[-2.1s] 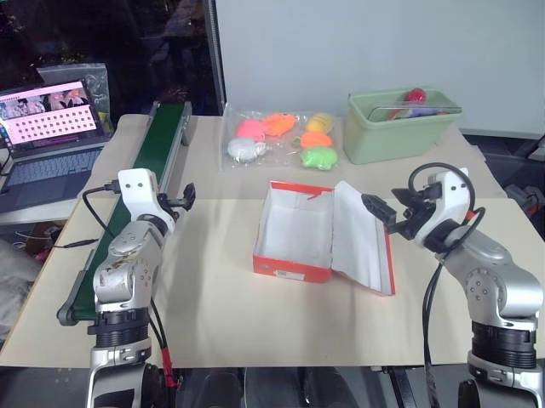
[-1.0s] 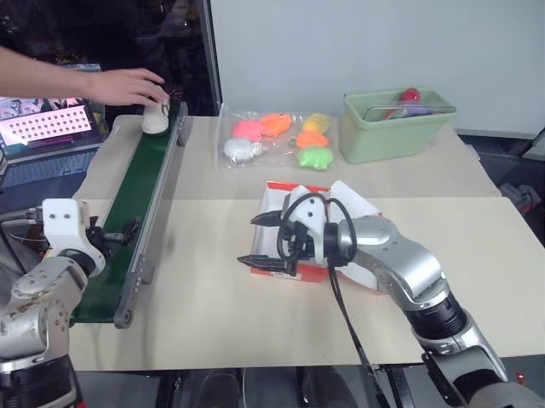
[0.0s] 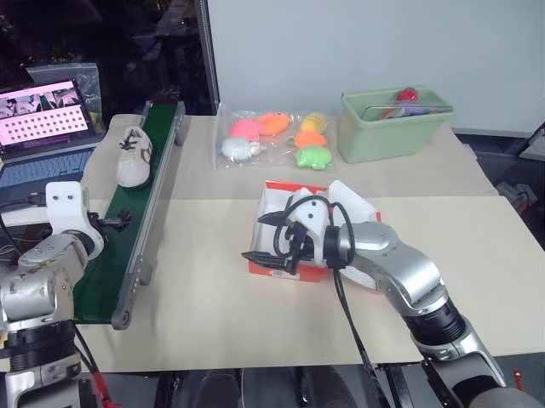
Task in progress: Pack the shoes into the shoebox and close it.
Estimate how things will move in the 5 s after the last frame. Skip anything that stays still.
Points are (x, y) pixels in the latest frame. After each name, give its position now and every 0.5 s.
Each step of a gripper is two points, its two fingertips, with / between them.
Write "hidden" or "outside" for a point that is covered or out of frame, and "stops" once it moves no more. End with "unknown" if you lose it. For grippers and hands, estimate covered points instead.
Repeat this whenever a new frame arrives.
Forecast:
white sneaker with brown stripes: (135, 157) (122, 187) (117, 205) (140, 186) (244, 141) (258, 147) (258, 147) (258, 145) (293, 128) (330, 136) (305, 196)
left gripper: (77, 208)/(128, 211) (82, 205)/(129, 208) (94, 213)/(131, 218) (119, 196)/(152, 203) (218, 161)/(249, 171) (229, 164)/(263, 176) (230, 163)/(264, 175) (229, 162)/(267, 175) (232, 166)/(271, 184) (245, 183)/(274, 212) (252, 207)/(272, 245)
right gripper: (241, 254)/(257, 219) (241, 253)/(258, 218) (243, 249)/(260, 214) (245, 227)/(261, 200) (246, 153)/(261, 156) (250, 155)/(267, 156) (254, 155)/(268, 156) (253, 153)/(267, 155) (288, 138)/(300, 139) (326, 143)/(335, 139) (305, 197)/(312, 188)

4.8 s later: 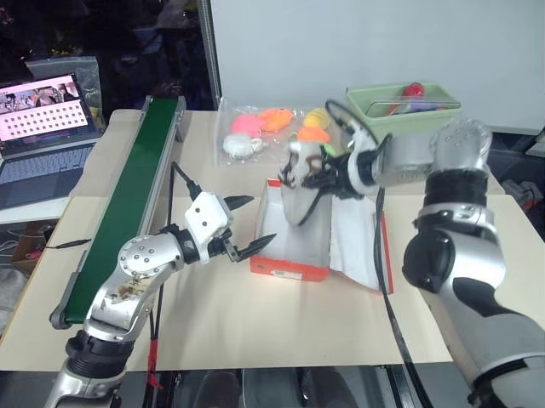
white sneaker with brown stripes: (303, 180) (308, 220) (306, 225) (305, 230) (308, 232) stops
white sneaker with loose laces: hidden hidden hidden hidden hidden hidden hidden (152, 122) (143, 146) (141, 157) (151, 147)
left gripper: (254, 197)/(277, 234) (249, 223)/(264, 261) (245, 231)/(259, 271) (230, 217)/(248, 254) (194, 179)/(225, 205) (118, 172)/(168, 178) (113, 185)/(163, 190) (109, 198)/(159, 202) (104, 203)/(155, 207) (102, 201)/(150, 204) (119, 182)/(160, 186)
right gripper: (302, 182)/(310, 173) (309, 219)/(314, 210) (305, 226)/(311, 217) (295, 212)/(303, 196) (288, 177)/(311, 160) (275, 211)/(298, 182) (270, 225)/(293, 197) (265, 239)/(287, 211) (266, 241)/(288, 215) (269, 234)/(291, 213) (272, 216)/(293, 205)

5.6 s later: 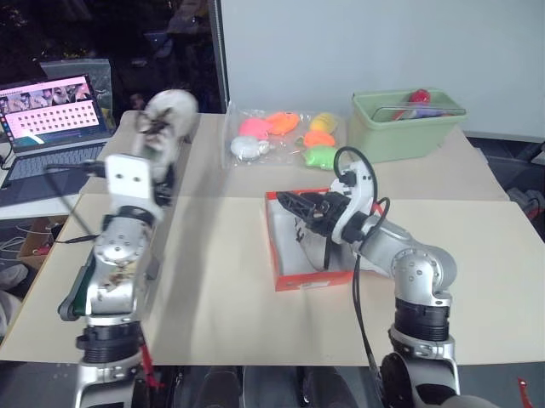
white sneaker with loose laces: (163, 136) (267, 172) (258, 159) (255, 158) (254, 156) (254, 156) (256, 151) (292, 176) (293, 229) (293, 232) (295, 234)
left gripper: (139, 160)/(173, 164) (238, 184)/(269, 196) (230, 173)/(264, 184) (227, 173)/(261, 184) (225, 170)/(260, 181) (226, 171)/(262, 187) (252, 189)/(285, 210) (247, 204)/(275, 229) (242, 214)/(271, 241) (242, 216)/(267, 243) (242, 216)/(267, 244)
right gripper: (276, 195)/(295, 196) (273, 186)/(290, 184) (268, 172)/(282, 169) (265, 172)/(277, 168) (265, 170)/(277, 166) (267, 167)/(277, 164) (272, 158)/(282, 156) (312, 176)/(318, 172) (307, 222)/(311, 216) (304, 224)/(307, 218) (306, 226)/(309, 221)

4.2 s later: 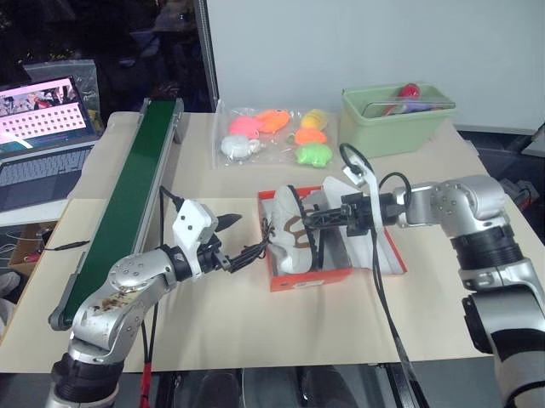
red shoebox with hinged lid: (325, 235) (327, 234) (329, 233) (327, 233) (328, 233) (329, 233) (327, 232) (326, 231) (333, 221) (328, 209) (317, 222)
left gripper: (242, 216)/(267, 243) (242, 216)/(267, 244) (242, 216)/(267, 244) (239, 214)/(265, 243) (243, 222)/(266, 253) (245, 224)/(262, 260) stops
right gripper: (302, 223)/(306, 217) (304, 225)/(308, 219) (307, 227)/(310, 222) (298, 234)/(301, 228) (293, 224)/(298, 217) (357, 267)/(368, 255) (370, 271)/(381, 261) (365, 261)/(376, 256) (373, 235)/(386, 229) (369, 203)/(382, 196) (313, 209)/(322, 204)

